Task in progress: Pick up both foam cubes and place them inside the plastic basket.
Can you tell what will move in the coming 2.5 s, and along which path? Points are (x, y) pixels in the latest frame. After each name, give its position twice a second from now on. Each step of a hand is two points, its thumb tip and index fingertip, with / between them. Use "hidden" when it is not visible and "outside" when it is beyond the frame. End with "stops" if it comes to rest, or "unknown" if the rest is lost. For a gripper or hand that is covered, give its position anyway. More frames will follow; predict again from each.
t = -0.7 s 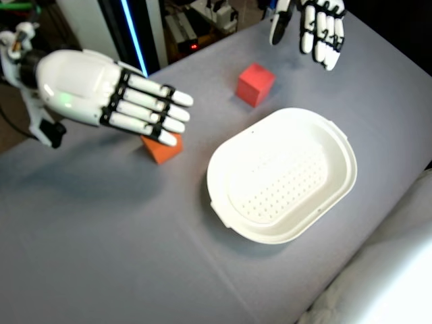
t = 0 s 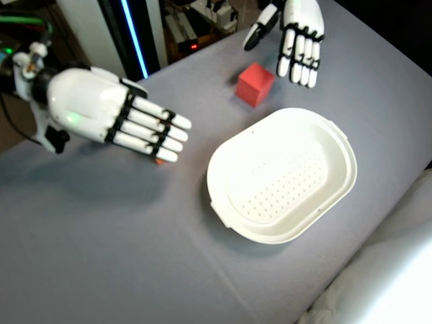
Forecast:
red foam cube: (255, 84) (255, 84) (259, 82) (281, 86) (297, 120) (306, 138)
orange foam cube: (161, 140) (161, 139) (167, 137) (197, 141) (246, 148) (272, 159)
left robot hand: (146, 94)/(190, 125) (149, 111)/(192, 142) (153, 121)/(188, 143) (181, 119)/(221, 142) (221, 119)/(267, 155) (224, 100)/(276, 139)
right robot hand: (246, 49)/(281, 76) (237, 63)/(259, 98) (247, 68)/(253, 98) (267, 69)/(281, 102) (274, 99)/(312, 137) (280, 88)/(334, 121)

